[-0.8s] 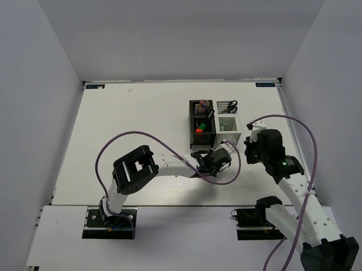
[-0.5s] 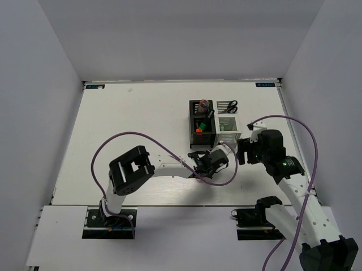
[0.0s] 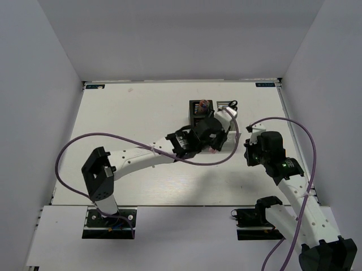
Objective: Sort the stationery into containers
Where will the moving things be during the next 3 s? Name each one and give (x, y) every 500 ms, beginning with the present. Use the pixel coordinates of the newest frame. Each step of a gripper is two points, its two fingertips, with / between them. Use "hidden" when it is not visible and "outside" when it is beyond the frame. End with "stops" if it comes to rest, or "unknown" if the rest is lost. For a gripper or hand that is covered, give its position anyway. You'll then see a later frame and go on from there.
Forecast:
pink eraser: (213, 150) hidden hidden (226, 121) (229, 123) hidden (230, 128)
robot's left gripper: (223, 135)/(225, 137) (231, 107)/(234, 109) (228, 105)/(231, 106) (232, 109)/(234, 110) (233, 112)/(235, 114) (232, 113)/(234, 114) (220, 114)/(237, 124)
robot's right gripper: (245, 155)/(245, 155) (244, 155)/(244, 155) (244, 155)/(244, 155) (243, 155)/(245, 155) (242, 156)/(245, 155) (241, 156)/(245, 155) (237, 157)/(254, 152)

